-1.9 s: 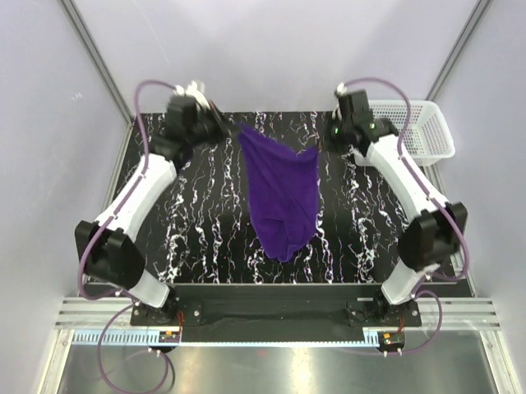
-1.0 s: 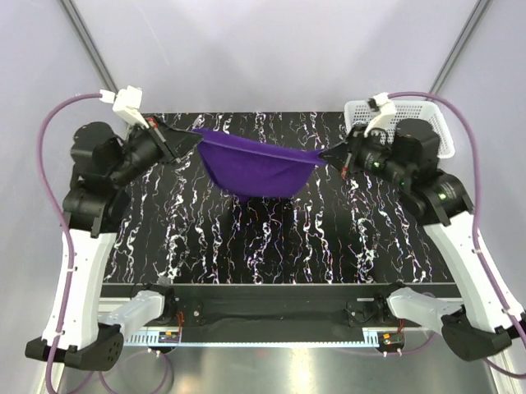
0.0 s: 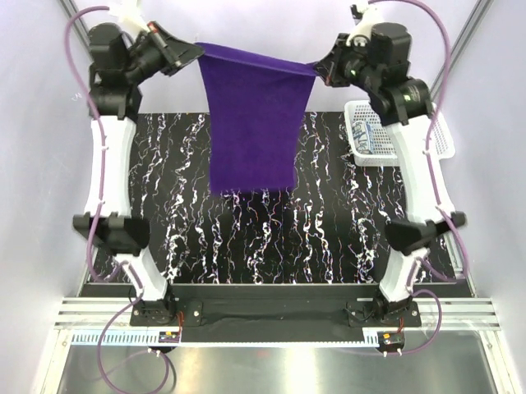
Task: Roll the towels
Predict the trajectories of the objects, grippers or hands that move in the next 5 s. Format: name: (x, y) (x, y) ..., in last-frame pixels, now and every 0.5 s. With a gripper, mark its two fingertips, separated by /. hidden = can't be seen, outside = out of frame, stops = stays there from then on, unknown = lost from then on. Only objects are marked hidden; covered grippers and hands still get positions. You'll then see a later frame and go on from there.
purple towel: (255, 117) (267, 167) (280, 210) (280, 212) (280, 212) (280, 212) (273, 213) (241, 210) (234, 199) stops
robot's left gripper: (202, 48)/(202, 48) (205, 182)/(205, 182) (195, 224)/(212, 217) (239, 140)/(258, 134) (233, 153)/(249, 148) (247, 156)/(256, 153) (248, 160)/(248, 160) (162, 193)/(162, 193) (160, 224)/(167, 212) (151, 217)/(166, 196) (160, 186)/(171, 167)
robot's right gripper: (315, 67)/(315, 67) (325, 177)/(325, 177) (327, 243)/(327, 243) (328, 253)/(328, 253) (327, 251)/(327, 251) (327, 253)/(327, 253) (327, 252)/(327, 252) (318, 203)/(318, 203) (309, 162)/(315, 165) (301, 180)/(319, 184) (291, 221)/(302, 227)

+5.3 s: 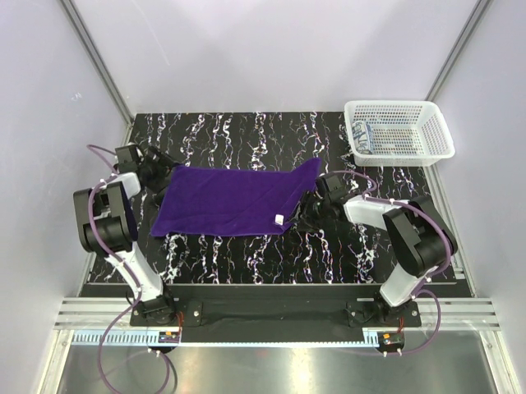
purple towel: (233, 199) (234, 200) (235, 203) (237, 205) (238, 206) (238, 206) (239, 206) (245, 209) (251, 212) (255, 214) (255, 214)
robot's left gripper: (169, 181)/(180, 163) (170, 179)/(180, 162) (172, 181)/(183, 165) (175, 182)/(186, 166) (176, 182)/(187, 166) (176, 180)/(187, 165) (176, 180)/(187, 165) (178, 179)/(190, 164) (167, 189)/(182, 171) (156, 241)/(168, 222) (164, 246)/(171, 233)
robot's right gripper: (287, 222)/(297, 228) (285, 223)/(287, 225) (293, 226)/(294, 227) (300, 238)/(303, 239) (306, 242)/(315, 247) (295, 232)/(305, 239) (303, 236)/(303, 236) (327, 242)/(327, 242) (330, 246)/(354, 260) stops

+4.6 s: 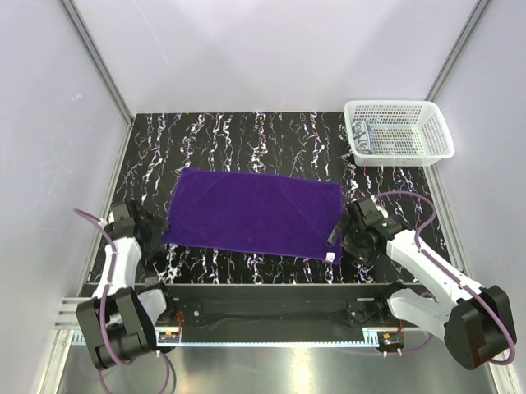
purple towel: (255, 214) (255, 214) (255, 214) (255, 214) (257, 214) (257, 207) (256, 198) (257, 196) (259, 195) (261, 191) (260, 189)
robot's left gripper: (157, 247)/(168, 228) (166, 244)/(172, 233) (170, 237)/(170, 237) (172, 233)/(172, 233) (170, 228)/(170, 228) (164, 215)/(164, 215) (168, 187)/(168, 187) (180, 175)/(180, 175) (184, 176)/(184, 176) (184, 172)/(184, 172) (184, 169)/(190, 161)
robot's right gripper: (330, 245)/(354, 259) (329, 244)/(354, 258) (330, 245)/(353, 259) (331, 257)/(343, 267) (332, 257)/(332, 257) (335, 246)/(335, 246) (337, 207)/(337, 207) (334, 196)/(334, 196) (335, 191)/(335, 191) (338, 181)/(338, 181) (334, 173)/(350, 182)

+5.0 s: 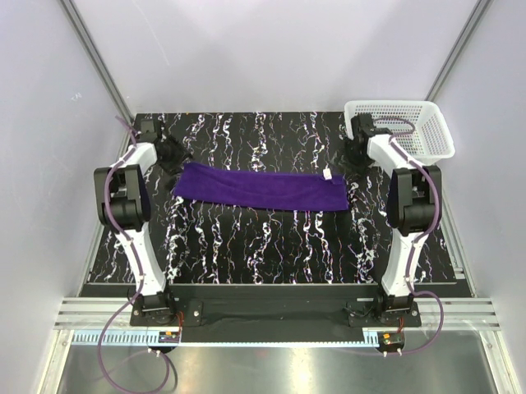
purple towel: (260, 189) (260, 189) (260, 189) (260, 189) (256, 185) (234, 195) stops
robot's left gripper: (183, 169)/(192, 159) (167, 163)/(184, 146) (177, 212)/(193, 194) (184, 198)/(188, 194) (184, 168)/(184, 168) (188, 144)/(192, 140) (174, 150)/(191, 135) (194, 196)/(215, 184) (188, 197)/(211, 187) (189, 208)/(211, 198) (189, 214)/(211, 205)
robot's right gripper: (333, 171)/(351, 181) (342, 171)/(361, 183) (336, 199)/(353, 210) (340, 207)/(343, 208) (318, 227)/(318, 227) (242, 259)/(260, 264) (254, 248)/(279, 250) (281, 233)/(303, 238) (271, 232)/(287, 237) (272, 245)/(281, 248) (280, 249)/(280, 249)

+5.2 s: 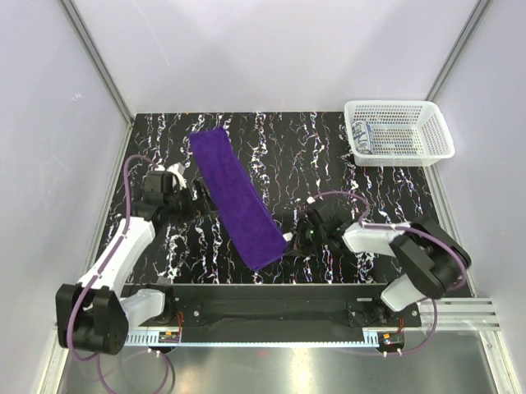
purple towel: (236, 199) (239, 200) (242, 202) (243, 201) (243, 200) (243, 199) (243, 198) (243, 198) (246, 197) (250, 197) (251, 198)
robot's left gripper: (195, 217)/(217, 209) (239, 228)/(260, 227) (262, 244)/(279, 247) (262, 239)/(278, 244) (263, 238)/(279, 244) (273, 239)/(288, 247) (285, 246)/(300, 254) (272, 247)/(290, 252) (263, 246)/(282, 251) (266, 245)/(284, 250) (273, 250)/(288, 252)
robot's right gripper: (284, 253)/(284, 253) (295, 257)/(295, 257) (284, 242)/(284, 242) (282, 240)/(282, 240) (282, 229)/(282, 229) (280, 230)/(280, 230) (278, 230)/(278, 230) (278, 230)/(278, 230) (281, 231)/(281, 231) (290, 229)/(312, 237) (303, 251)/(321, 262)

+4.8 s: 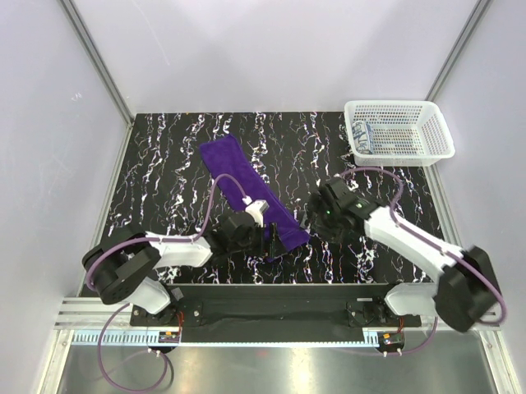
purple towel: (251, 197) (251, 200) (251, 202) (253, 204) (254, 205) (254, 204) (254, 204) (254, 204) (255, 204) stops
robot's left gripper: (270, 247)/(286, 250) (275, 254)/(290, 255) (280, 255)/(294, 256) (282, 258)/(297, 259) (267, 244)/(286, 250) (283, 261)/(298, 277) (290, 261)/(303, 275) (292, 260)/(299, 267) (297, 267)/(298, 267) (297, 270)/(298, 271) (290, 249)/(290, 249)
robot's right gripper: (299, 229)/(321, 239) (297, 247)/(312, 258) (286, 250)/(293, 256) (297, 260)/(299, 261) (299, 261)/(301, 261) (297, 255)/(298, 255) (299, 260)/(301, 261) (305, 262)/(306, 262) (301, 259)/(317, 262) (325, 231)/(351, 240) (334, 212)/(359, 225)

